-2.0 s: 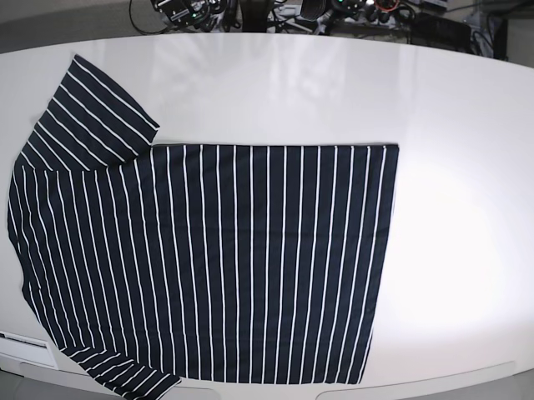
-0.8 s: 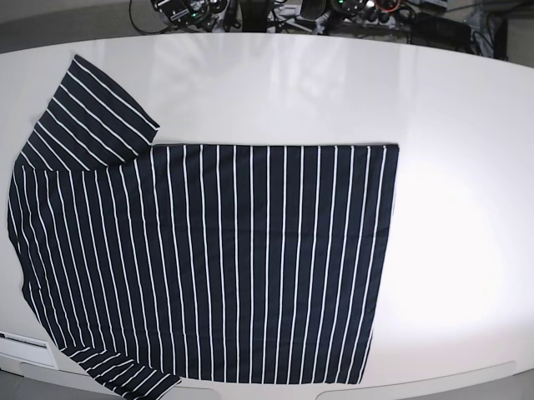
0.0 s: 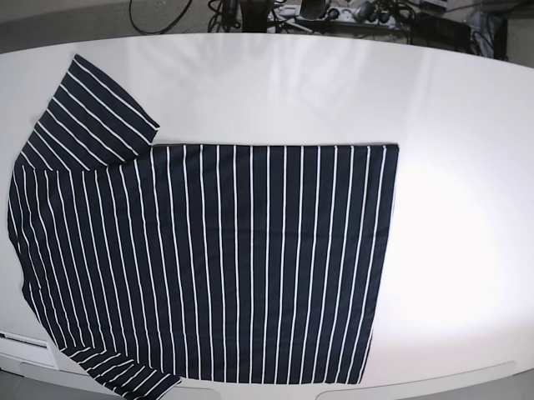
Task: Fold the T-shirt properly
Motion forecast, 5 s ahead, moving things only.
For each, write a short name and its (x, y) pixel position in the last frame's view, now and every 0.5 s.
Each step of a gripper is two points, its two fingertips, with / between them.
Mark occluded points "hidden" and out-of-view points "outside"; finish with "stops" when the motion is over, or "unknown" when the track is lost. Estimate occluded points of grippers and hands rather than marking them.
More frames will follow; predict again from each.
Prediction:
robot's left gripper: outside outside (378, 2)/(378, 2) (386, 33)/(386, 33) (399, 110)/(399, 109) (397, 111)/(396, 109) (399, 132)/(393, 101) (376, 143)/(376, 115) (361, 139)/(361, 137) stops
robot's right gripper: outside outside outside (115, 23)/(114, 23) (148, 80)/(146, 80) (126, 87)/(125, 87) (132, 74)/(130, 74) (146, 64)/(133, 73) (148, 68)/(123, 83) (133, 82)/(111, 95) (97, 100)/(94, 101)

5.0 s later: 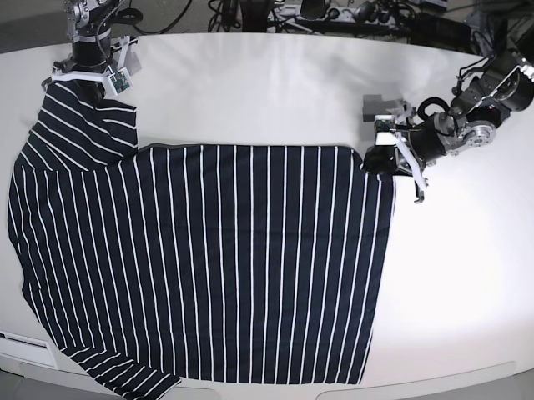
navy T-shirt with white stripes: (194, 254) (203, 235) (200, 201) (202, 186) (201, 201) (199, 215) (199, 225) (199, 228) (199, 229) (199, 228) (200, 220)
robot's left gripper: (362, 142)/(362, 140) (377, 118)/(377, 116) (381, 79)/(382, 77) (386, 45)/(386, 43) (380, 118)/(380, 116) (376, 160)/(375, 159) (370, 191)/(369, 189) (368, 198)/(367, 196) (390, 228)/(381, 222) (367, 210)/(367, 210) (344, 189)/(344, 189)
robot's right gripper: (97, 100)/(94, 101) (74, 91)/(71, 92) (58, 34)/(55, 35) (55, 31)/(52, 32) (26, 118)/(24, 119) (46, 184)/(44, 185) (55, 206)/(53, 207) (53, 216)/(51, 217) (69, 228)/(56, 234) (64, 206)/(63, 206) (69, 165)/(68, 165)

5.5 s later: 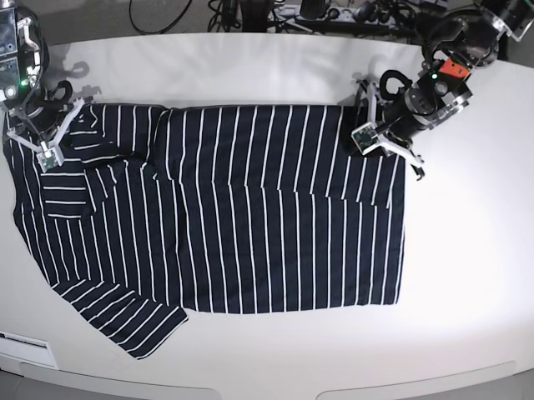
navy T-shirt with white stripes: (201, 212) (200, 191) (199, 179) (199, 179) (199, 179) (200, 171) (200, 163) (200, 155) (192, 149) stops
robot's left gripper: (346, 151)/(346, 151) (370, 121)/(370, 121) (365, 89)/(365, 88) (376, 131)/(376, 130) (377, 164)/(377, 163) (356, 131)/(356, 131) (374, 109)/(374, 109) (375, 117)/(374, 117) (369, 137)/(369, 136) (380, 189)/(380, 188) (431, 268)/(431, 268)
robot's right gripper: (77, 136)/(76, 137) (60, 100)/(59, 100) (61, 84)/(60, 84) (61, 83)/(60, 83) (62, 83)/(60, 84) (62, 83)/(61, 84) (56, 72)/(55, 73) (50, 70)/(49, 71) (43, 70)/(40, 71) (14, 119)/(8, 121) (9, 125)/(8, 125)

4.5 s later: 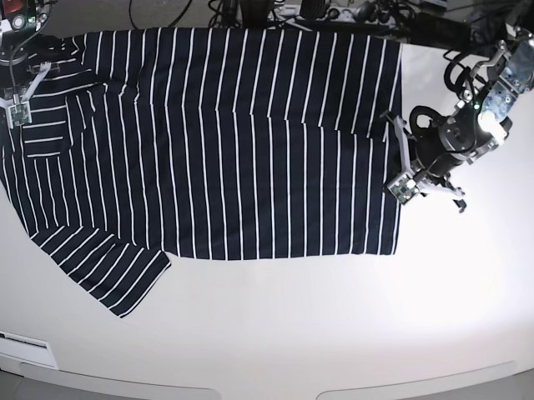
robot's left gripper: (380, 189)/(380, 188) (431, 268)/(431, 268) (416, 246)/(398, 249) (365, 234)/(355, 233) (370, 246)/(369, 246) (373, 245)/(372, 245) (372, 245)/(371, 245) (372, 244)/(371, 244) (371, 244)/(370, 244) (367, 242)/(366, 242) (370, 280)/(369, 279)
robot's right gripper: (14, 119)/(8, 121) (9, 125)/(8, 125) (17, 122)/(7, 124) (17, 122)/(7, 124) (27, 182)/(11, 185) (31, 251)/(15, 246) (35, 242)/(23, 232) (20, 228)/(7, 219) (40, 225)/(27, 219) (44, 228)/(43, 227) (31, 246)/(29, 246)

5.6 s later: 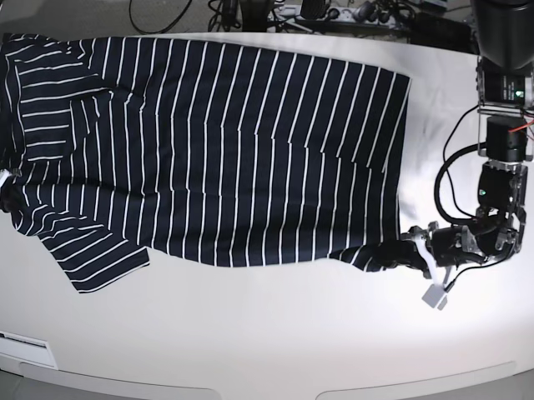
navy T-shirt with white stripes: (194, 154) (196, 141) (191, 128) (188, 118) (189, 118) (190, 118) (190, 118) (190, 118) (190, 118) (193, 116) (195, 114)
robot's left gripper: (373, 262)/(372, 262) (394, 252)/(393, 252) (393, 212)/(393, 211) (403, 171)/(403, 171) (409, 172)/(398, 158) (420, 189)/(405, 177) stops
robot's right gripper: (22, 213)/(19, 213) (21, 211)/(18, 212) (13, 193)/(11, 194) (20, 167)/(18, 168) (22, 170)/(2, 176) (36, 219)/(16, 223) (50, 214)/(27, 216) (60, 201)/(39, 201) (73, 203)/(56, 204) (80, 214)/(79, 214) (80, 162)/(79, 163)

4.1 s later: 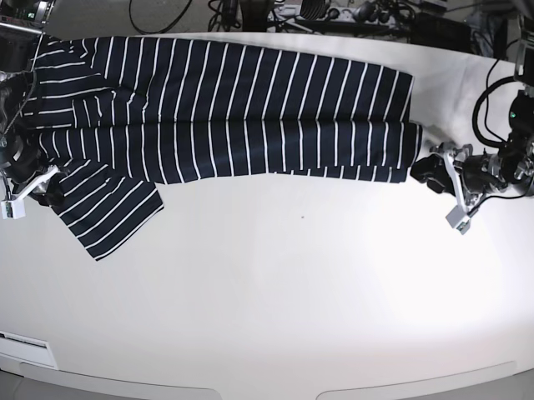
navy T-shirt with white stripes: (190, 118) (193, 116) (195, 114) (195, 113) (195, 113) (195, 112) (195, 110) (197, 107) stops
robot's right gripper: (69, 203)/(60, 204) (81, 214)/(80, 215) (78, 155)/(77, 155) (83, 137)/(81, 139) (73, 133)/(71, 134) (39, 174)/(38, 175) (44, 118)/(43, 119) (39, 106)/(38, 107) (25, 104)/(23, 104) (28, 114)/(11, 118) (14, 154)/(13, 154)

